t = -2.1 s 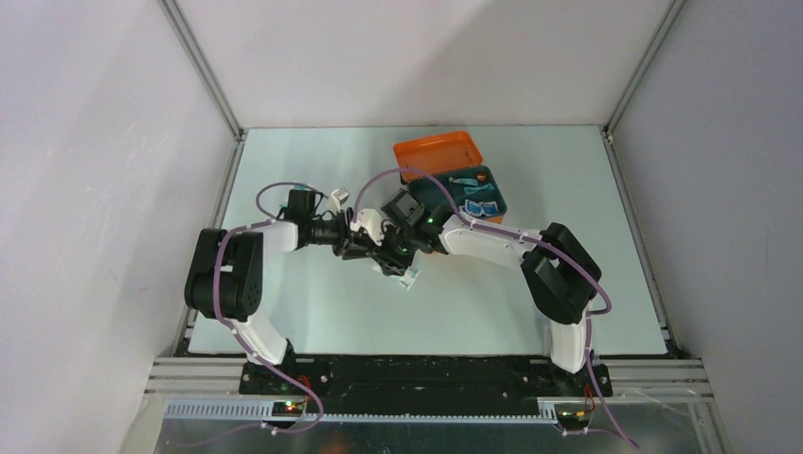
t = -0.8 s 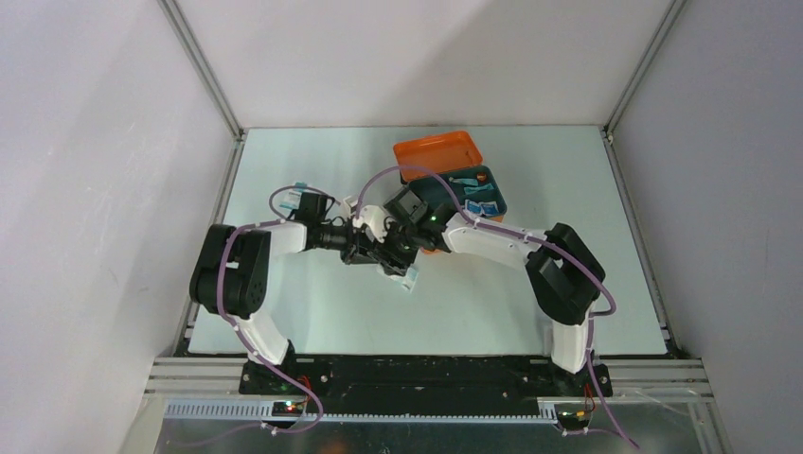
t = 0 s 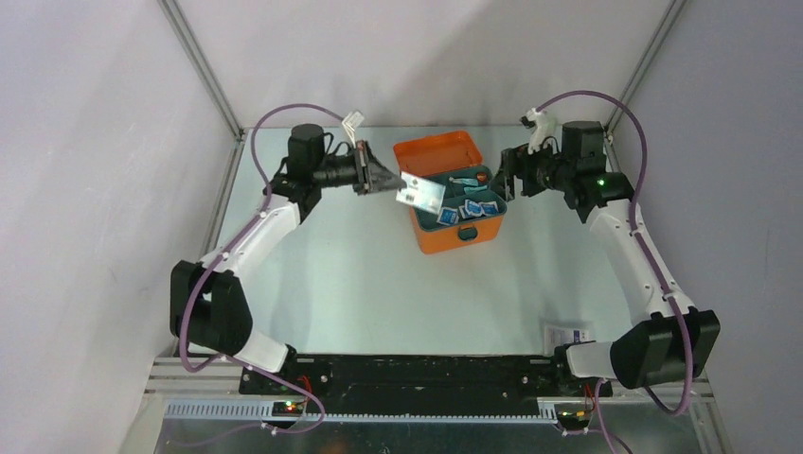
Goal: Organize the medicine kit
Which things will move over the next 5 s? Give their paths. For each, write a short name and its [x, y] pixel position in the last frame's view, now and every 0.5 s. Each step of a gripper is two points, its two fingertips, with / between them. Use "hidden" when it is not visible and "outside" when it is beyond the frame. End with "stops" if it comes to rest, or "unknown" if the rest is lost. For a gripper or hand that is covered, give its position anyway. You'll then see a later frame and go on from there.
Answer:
white flat packet: [420, 193] [420, 165] [422, 180] [428, 189] stops
robot's left gripper: [406, 184]/[406, 184] [407, 159]/[407, 159] [413, 172]/[413, 172] [417, 185]/[417, 185] [418, 189]/[424, 183] [399, 175]/[414, 167] [419, 178]/[436, 175] [423, 189]/[440, 186] [414, 161]/[432, 162] [293, 182]/[313, 182] [276, 178]/[296, 181]

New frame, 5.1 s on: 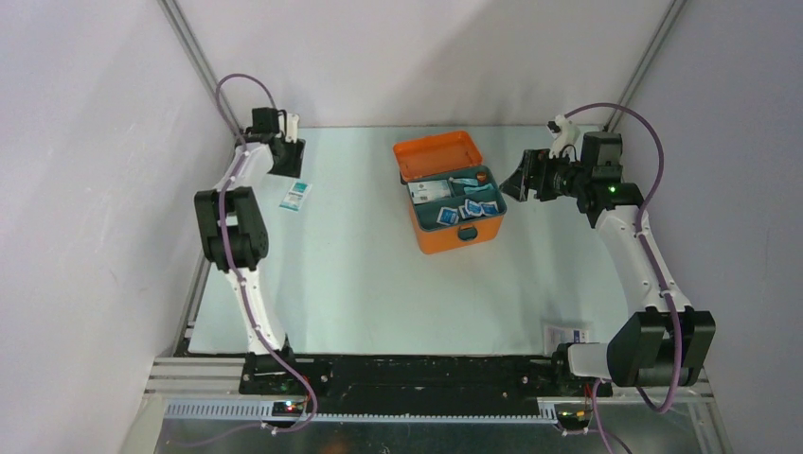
teal and white sachet: [295, 196] [295, 196] [297, 199] [328, 209] [385, 188] [427, 170] [431, 182] [430, 190] stops
robot's left gripper: [277, 173]/[297, 176] [285, 186]/[304, 190] [293, 201]/[300, 203] [316, 232]/[318, 232] [385, 184]/[387, 185] [424, 174]/[426, 176] [425, 182]/[429, 186] [423, 189]/[429, 196] [421, 176]/[430, 189] [433, 182]/[433, 182] [431, 192]/[431, 192]

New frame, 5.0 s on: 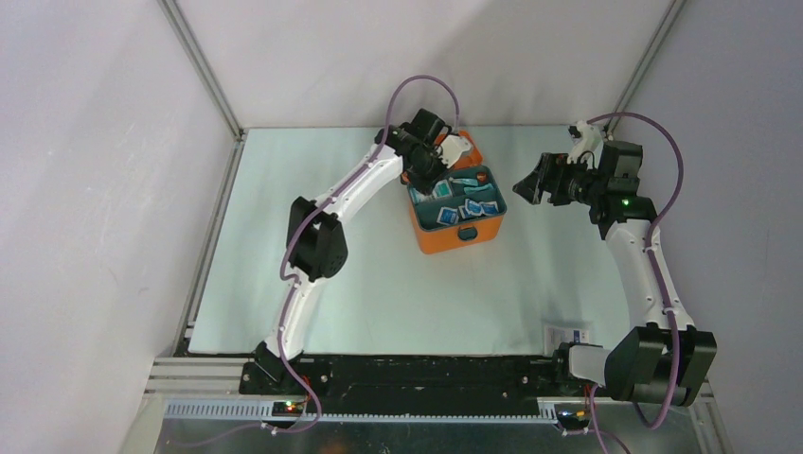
orange medicine box with hinged lid: [450, 193] [450, 193] [450, 193] [450, 193] [450, 193] [450, 191] [452, 187] [460, 194] [464, 211] [460, 215] [439, 230]
robot's left gripper: [431, 193]/[431, 193] [431, 190]/[431, 190] [387, 143]/[405, 148] [370, 143]/[391, 131] [390, 153]/[401, 136] [407, 155]/[416, 138] [412, 149]/[414, 134] [427, 146]/[426, 139] [466, 188]/[466, 187] [419, 145]/[429, 137] [417, 194]/[429, 187]
robot's right gripper: [515, 187]/[540, 185] [516, 187]/[540, 185] [513, 188]/[539, 186] [507, 194]/[531, 195] [499, 201]/[519, 202] [490, 211]/[509, 211] [491, 213]/[510, 214] [505, 203]/[523, 206] [526, 202]/[546, 209] [503, 210]/[517, 221] [477, 203]/[487, 212]

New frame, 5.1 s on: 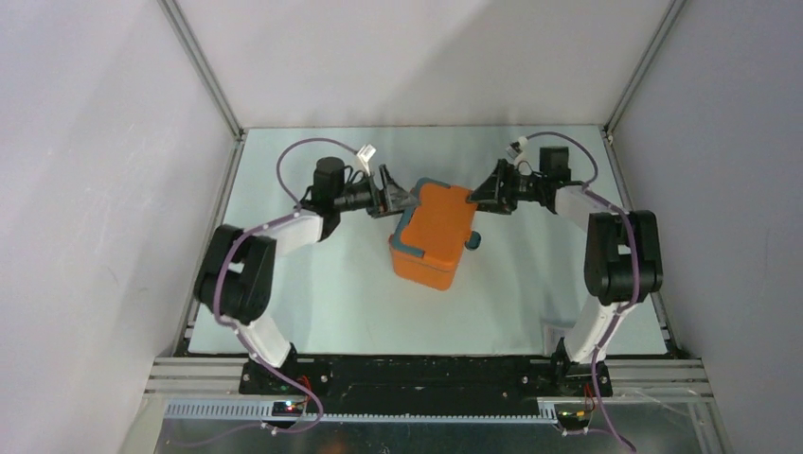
orange medicine box with hinged lid: [433, 235] [423, 247] [423, 247] [420, 248] [415, 248] stops
robot's left gripper: [408, 209]/[421, 203] [362, 216]/[385, 215] [395, 225]/[410, 233] [408, 223]/[421, 228] [411, 222]/[423, 227] [415, 223]/[427, 229] [419, 224]/[431, 231] stops
robot's right gripper: [466, 200]/[475, 207] [454, 208]/[465, 218] [467, 222]/[477, 227] [457, 229]/[463, 237] [447, 235]/[449, 244] [451, 239]/[454, 247] stops

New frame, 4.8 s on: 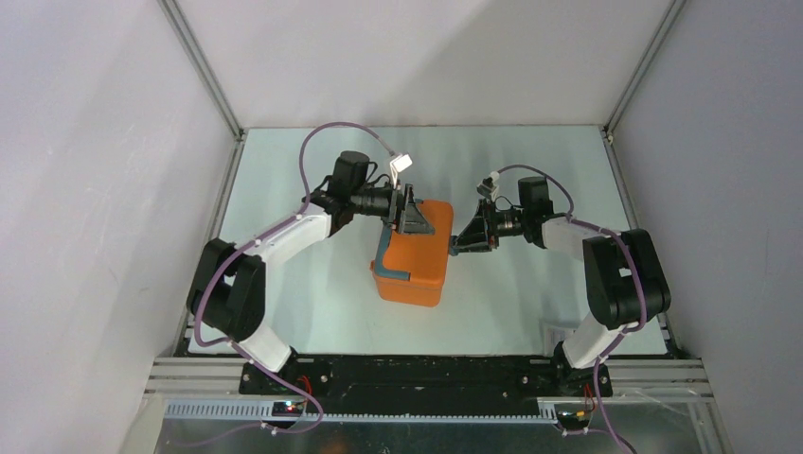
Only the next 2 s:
robot's left gripper: [424, 225]/[435, 232] [425, 225]/[435, 232] [425, 225]/[435, 232] [426, 226]/[436, 232] [398, 200]/[415, 210]
robot's right gripper: [452, 245]/[454, 248] [452, 247]/[454, 250] [453, 249]/[455, 253] [452, 251]/[454, 255] [491, 211]/[498, 214]

